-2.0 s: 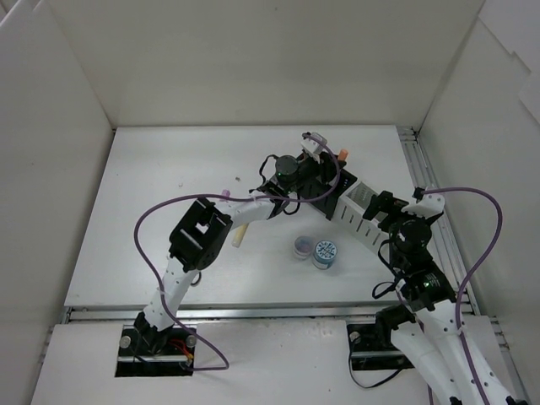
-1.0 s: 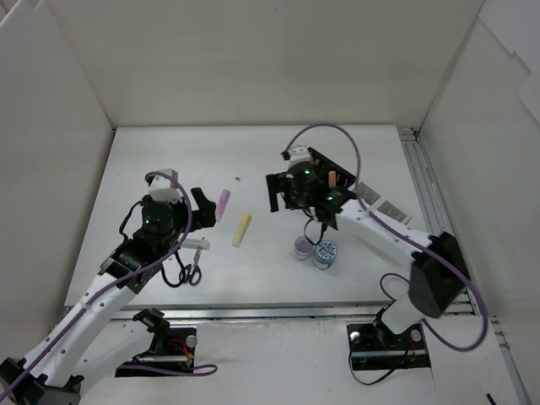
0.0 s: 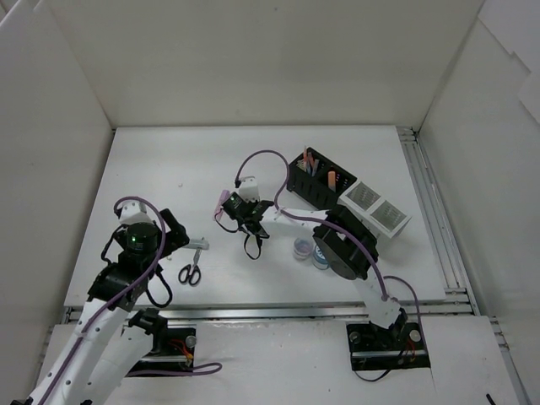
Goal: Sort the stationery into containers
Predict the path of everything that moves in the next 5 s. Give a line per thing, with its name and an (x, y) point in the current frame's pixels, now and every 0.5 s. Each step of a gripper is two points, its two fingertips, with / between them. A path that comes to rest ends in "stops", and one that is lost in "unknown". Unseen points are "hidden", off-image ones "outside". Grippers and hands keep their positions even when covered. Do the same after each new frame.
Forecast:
yellow highlighter: hidden hidden (322, 140) hidden (336, 181) (336, 181) (336, 181) (336, 181) (336, 181) hidden hidden
pink-purple highlighter: (221, 205) (221, 205) (221, 205) (221, 205) (221, 205) (221, 205) (232, 202) (276, 177) (335, 148) hidden hidden
robot's left gripper: (155, 241)/(183, 227) (170, 221)/(198, 213) (187, 191)/(214, 192) (199, 193)/(224, 196) (211, 194)/(233, 198) (216, 201)/(228, 203) (232, 204)/(236, 205) (280, 165)/(283, 167) (342, 149)/(345, 151) (337, 164)/(342, 167) (309, 157)/(334, 169)
robot's right gripper: (247, 222)/(252, 221) (267, 171)/(272, 169) (334, 142)/(339, 141) (334, 163)/(339, 163) (331, 154)/(360, 154) (355, 171)/(387, 173) (358, 183)/(389, 187) (373, 198)/(403, 206) (384, 207)/(414, 218) stops

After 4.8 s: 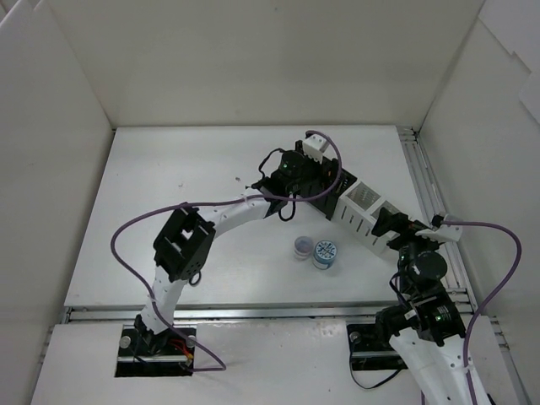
green highlighter: hidden (189, 243) (189, 243) (189, 243) (189, 232) (213, 205) (265, 173) (322, 157) (337, 164) hidden (333, 185)
robot's left gripper: (323, 161)/(346, 174) (224, 180)/(253, 176) (163, 254)/(182, 231) (176, 252)/(190, 230) (181, 236)/(186, 229) (189, 217)/(191, 215) (272, 150)/(275, 150) (332, 151)/(334, 153) (345, 153)/(346, 155) (342, 160)/(344, 162) (328, 158)/(342, 177)
robot's right gripper: (383, 208)/(412, 219) (364, 208)/(394, 215) (362, 206)/(392, 213) (362, 206)/(392, 214) (364, 206)/(394, 214) (369, 205)/(399, 214) (368, 205)/(399, 213) (369, 205)/(399, 213) (367, 205)/(398, 213) (366, 206)/(397, 213) (354, 209)/(384, 212)

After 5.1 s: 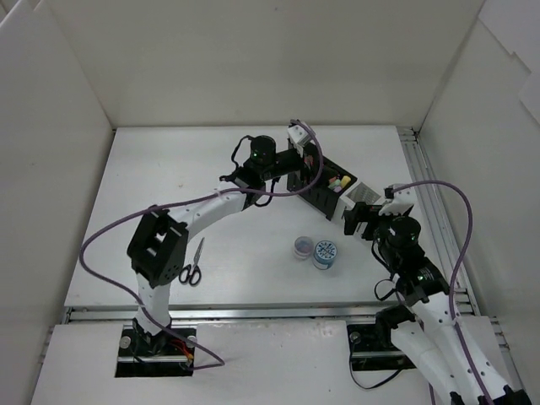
blue jar with patterned lid: (324, 254) (324, 254) (324, 254) (324, 245) hidden hidden (361, 202) hidden (361, 202) stops
robot's left gripper: (323, 151)/(338, 172) (245, 192)/(269, 207) (215, 211)/(243, 220) (215, 212)/(243, 221) (226, 217)/(251, 229) (248, 222)/(269, 237) (258, 223)/(278, 240) (249, 217)/(271, 234) (200, 223)/(228, 225) (186, 241)/(214, 238) (184, 242)/(212, 238)
robot's right gripper: (345, 211)/(375, 211) (312, 244)/(338, 236) (312, 260)/(339, 255) (316, 252)/(333, 248) (339, 202)/(359, 201) (355, 197)/(374, 197) (355, 197)/(374, 198) (346, 196)/(375, 196) (291, 235)/(316, 220) (287, 253)/(309, 241) (297, 242)/(311, 236)

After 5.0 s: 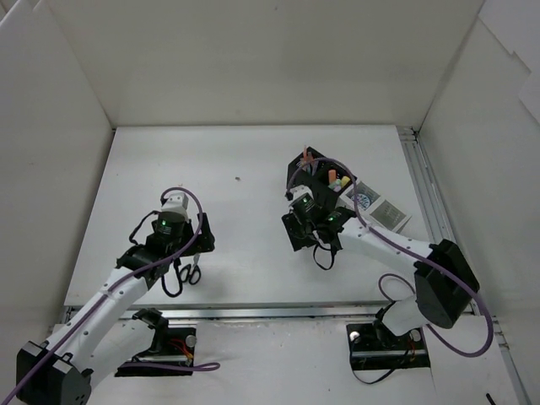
black-handled scissors: (193, 263) (193, 263) (193, 263) (193, 263) (193, 263) (196, 252) (222, 222) (257, 217) (268, 228) (274, 233) (273, 229)
robot's left gripper: (184, 242)/(212, 238) (175, 248)/(203, 240) (167, 262)/(193, 247) (171, 286)/(189, 269) (171, 285)/(178, 278) (178, 273)/(178, 273) (202, 219)/(202, 219) (234, 217)/(234, 217) (244, 214)/(244, 214) (254, 219)/(254, 219) (260, 215)/(260, 215)
robot's right gripper: (297, 242)/(311, 236) (348, 181)/(366, 181) (347, 191)/(376, 190) (346, 182)/(377, 181) (345, 182)/(377, 181) (346, 183)/(377, 181) (297, 221)/(313, 194) (272, 220)/(285, 191) (282, 206)/(297, 186) (264, 221)/(273, 205) (260, 220)/(262, 215)

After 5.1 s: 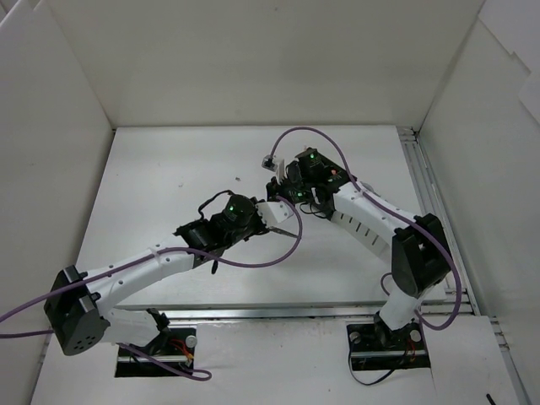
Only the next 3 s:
black-handled scissors: (273, 229) (292, 219) (345, 193) (394, 190) hidden hidden hidden
robot's left gripper: (260, 215)/(260, 215) (256, 192)/(273, 220) (213, 192)/(242, 213) (200, 206)/(231, 216) (197, 212)/(227, 221) (196, 215)/(227, 222) (180, 225)/(211, 224)
robot's right gripper: (258, 220)/(259, 218) (267, 209)/(267, 208) (348, 168)/(349, 168) (397, 178)/(398, 178) (392, 188)/(393, 189) (385, 173)/(418, 180) (332, 200)/(360, 197)

